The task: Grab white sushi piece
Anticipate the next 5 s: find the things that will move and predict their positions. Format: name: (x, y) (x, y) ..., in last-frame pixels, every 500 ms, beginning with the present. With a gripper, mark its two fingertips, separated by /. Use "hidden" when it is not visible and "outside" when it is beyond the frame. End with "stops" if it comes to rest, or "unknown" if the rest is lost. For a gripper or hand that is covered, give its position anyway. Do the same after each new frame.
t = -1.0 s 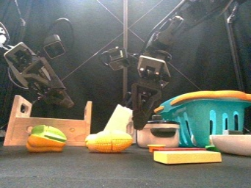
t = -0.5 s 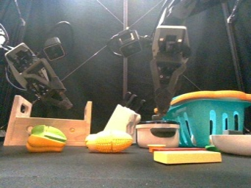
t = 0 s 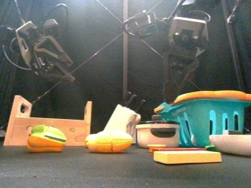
robot's left gripper: (74, 78)/(71, 62) (61, 94)/(65, 88) (58, 101)/(64, 96) (55, 112)/(60, 109) (56, 116)/(62, 115) (57, 118)/(63, 117) (58, 126)/(64, 127) (60, 131)/(67, 133) (61, 132)/(65, 133) (58, 130)/(65, 131) (63, 129)/(71, 128)
robot's right gripper: (164, 95)/(167, 98) (146, 96)/(153, 99) (137, 95)/(146, 99) (127, 90)/(137, 97) (128, 92)/(138, 100) (129, 96)/(138, 104) (129, 101)/(139, 108) (129, 105)/(139, 112) (128, 108)/(138, 115) (129, 109)/(139, 116) (129, 111)/(139, 117)

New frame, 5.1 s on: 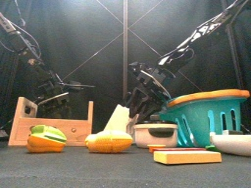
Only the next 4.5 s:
wooden toolbox: (52, 126) (52, 126) (52, 126) (52, 126) (47, 126) (44, 125) (42, 125) stops
robot's left gripper: (63, 131)/(72, 129) (63, 135)/(72, 134) (57, 138)/(67, 136) (55, 131)/(63, 130) (52, 122)/(60, 120) (42, 125)/(48, 125) (61, 107)/(66, 103) (66, 113)/(73, 110) (70, 120)/(75, 122) (69, 127)/(74, 130)

